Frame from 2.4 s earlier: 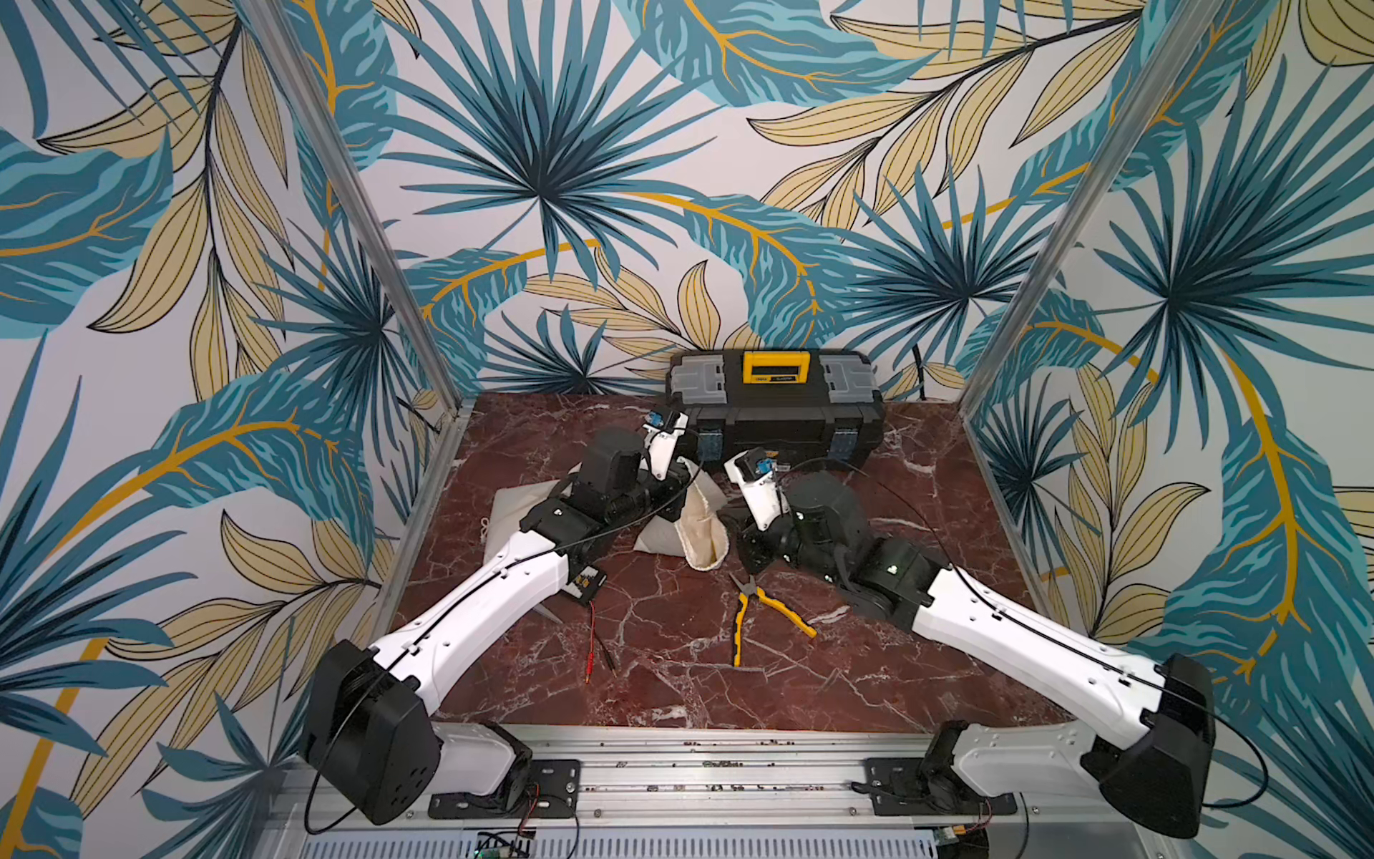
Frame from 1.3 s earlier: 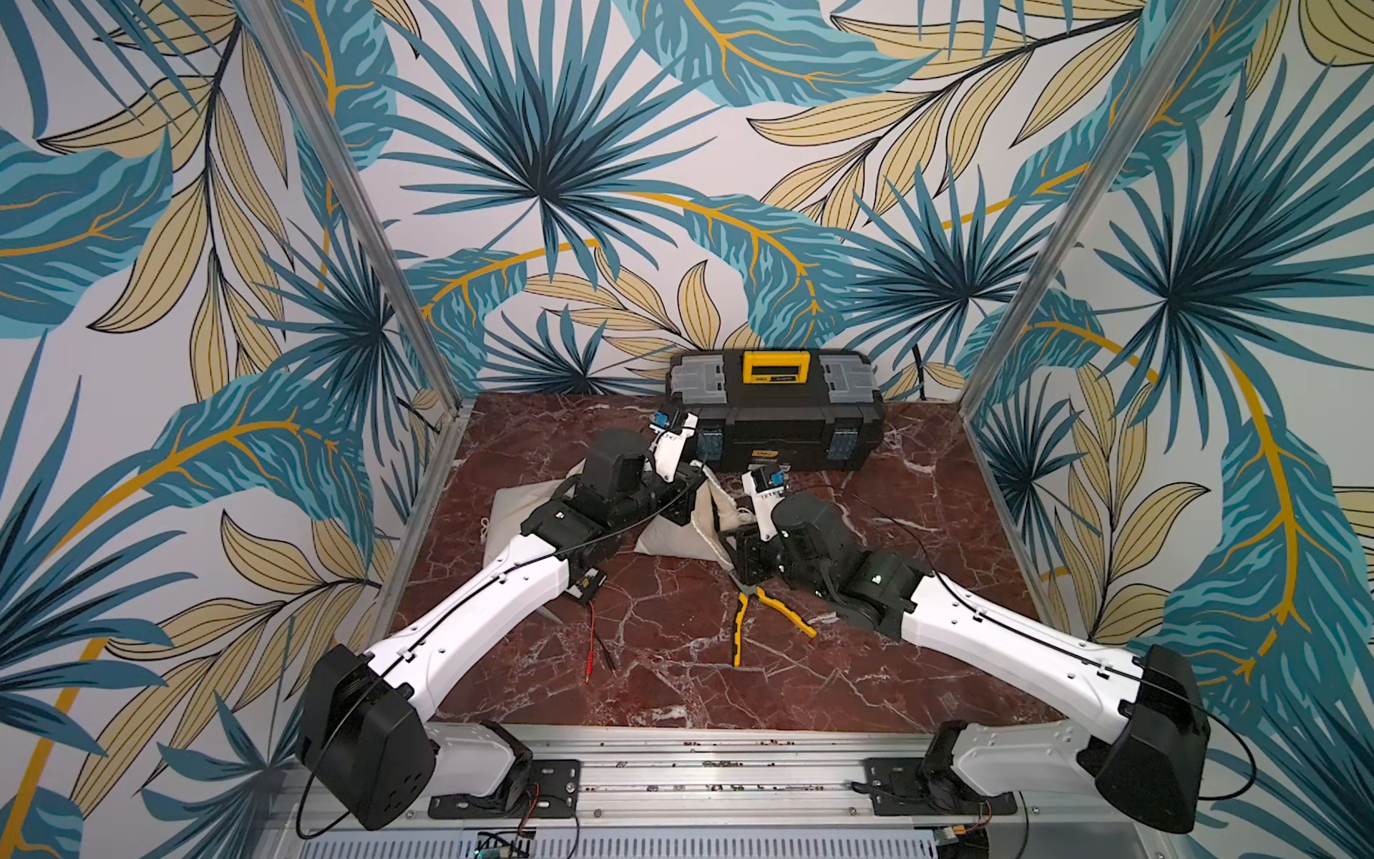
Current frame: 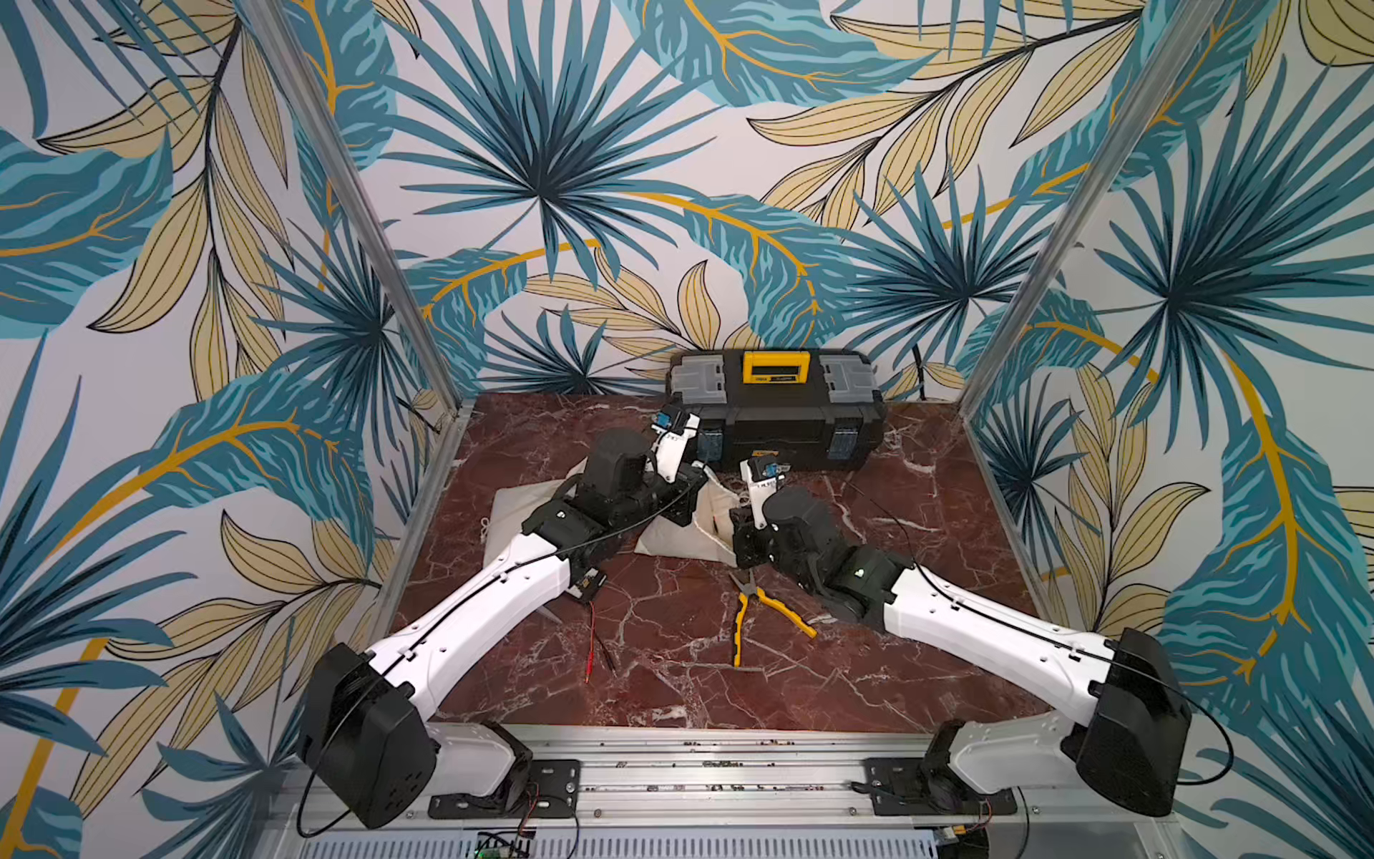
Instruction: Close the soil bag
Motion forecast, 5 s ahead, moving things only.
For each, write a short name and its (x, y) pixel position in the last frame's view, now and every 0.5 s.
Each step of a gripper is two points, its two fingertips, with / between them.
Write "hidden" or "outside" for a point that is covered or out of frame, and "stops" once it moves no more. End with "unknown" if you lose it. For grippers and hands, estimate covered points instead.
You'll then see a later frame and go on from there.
beige drawstring soil bag: (691, 522) (702, 529) (706, 532) (705, 526) (702, 519) (700, 511) (692, 520) (684, 528) (676, 537) (683, 533) (713, 496)
robot's left gripper: (712, 475)/(712, 475) (698, 471)/(698, 471) (676, 436)/(709, 463) (732, 456)/(753, 485) (725, 427)/(731, 430) (701, 423)/(708, 426) (699, 444)/(725, 473) (734, 412)/(762, 453) (772, 447)/(778, 456) (742, 429)/(747, 433) (699, 447)/(707, 451)
robot's right gripper: (732, 513)/(740, 511) (760, 487)/(761, 487) (720, 439)/(721, 439) (726, 430)/(727, 429) (828, 436)/(829, 436) (847, 458)/(849, 457) (800, 421)/(801, 420) (779, 394)/(780, 393) (781, 388)/(782, 388) (849, 416)/(851, 416) (896, 444)/(897, 444)

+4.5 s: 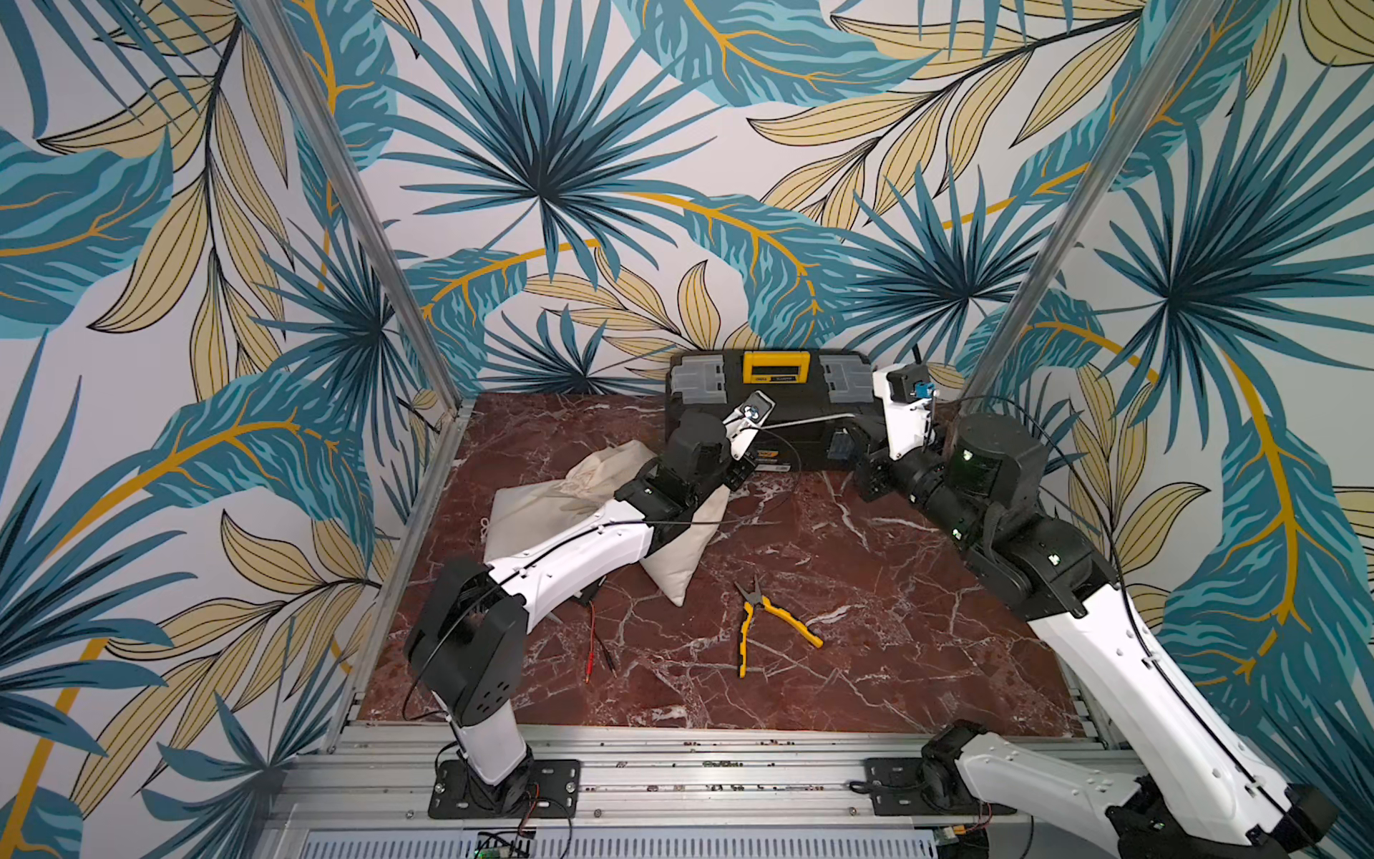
beige drawstring soil bag: (683, 533) (713, 496) (659, 492) (707, 532) (726, 542) (725, 536) stops
robot's left gripper: (742, 429)/(747, 433) (699, 447)/(707, 451) (626, 450)/(637, 455) (718, 493)/(737, 518) (803, 507)/(815, 545) (841, 522)/(849, 542) (820, 519)/(829, 537) (844, 486)/(855, 506) (832, 506)/(836, 512) (784, 507)/(791, 517) (752, 492)/(752, 492)
robot's right gripper: (849, 416)/(851, 416) (896, 444)/(897, 444) (856, 451)/(857, 450) (836, 463)/(837, 463) (853, 458)/(854, 458) (864, 458)/(865, 457) (865, 459)/(866, 458) (866, 459)/(867, 459) (899, 462)/(900, 462) (935, 450)/(936, 450) (939, 467)/(941, 467)

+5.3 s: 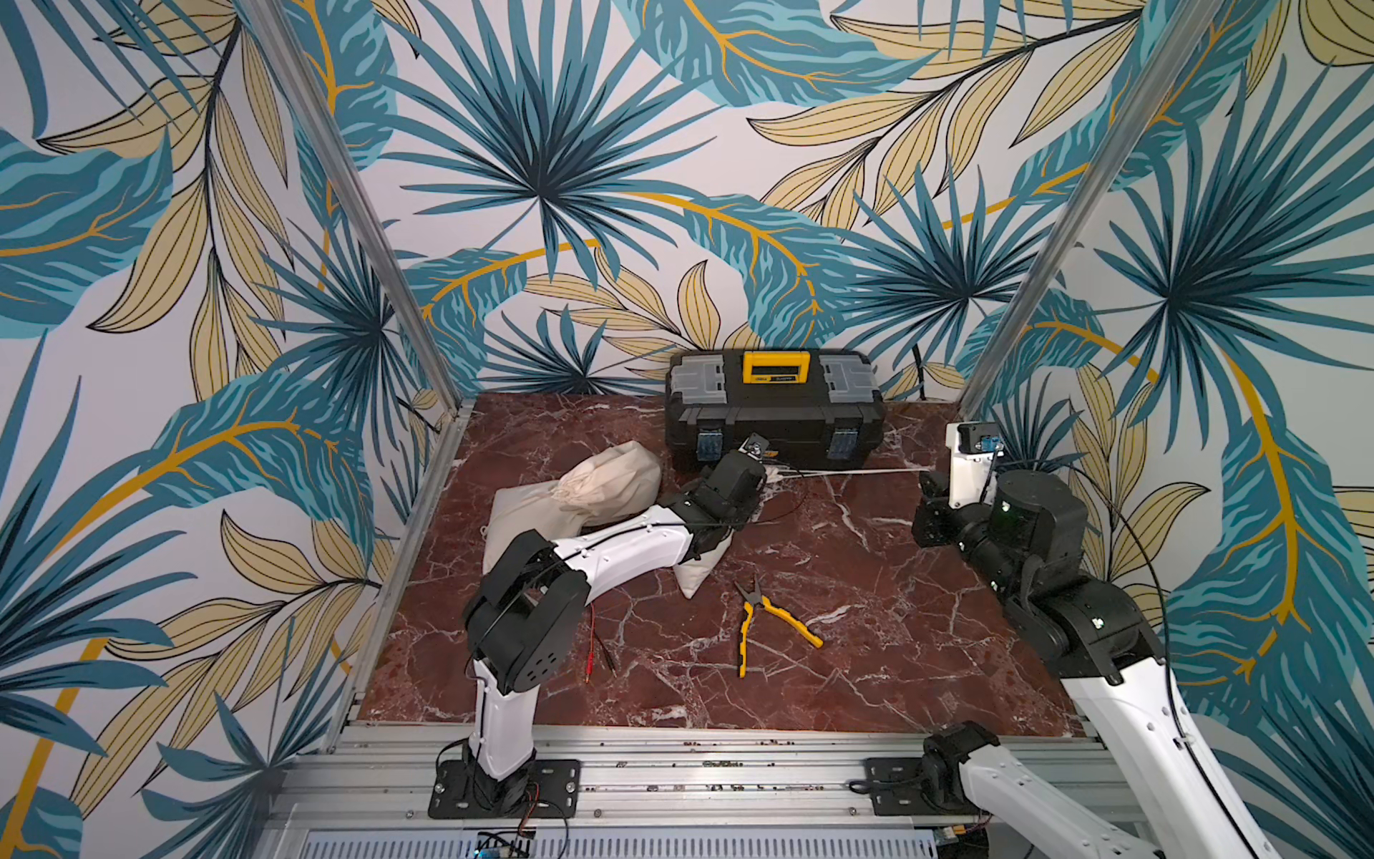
beige drawstring soil bag: (711, 535) (688, 545) (720, 559) (727, 563) (727, 565) (724, 565) (721, 565) (714, 564) stops
robot's left gripper: (727, 484)/(728, 485) (675, 496)/(687, 506) (780, 505)/(800, 538) (831, 508)/(842, 539) (850, 531)/(854, 557) (854, 560)/(855, 564) (829, 535)/(830, 540) (811, 515)/(812, 518) (774, 527)/(784, 542) (707, 467)/(753, 497) (519, 530)/(575, 527)
robot's right gripper: (926, 472)/(927, 472) (860, 498)/(861, 498) (856, 483)/(857, 483) (872, 470)/(873, 470) (882, 470)/(883, 469) (893, 469)/(894, 469) (942, 495)/(943, 495) (938, 502)/(939, 502) (871, 525)/(908, 534) (894, 503)/(950, 516) (909, 523)/(965, 540)

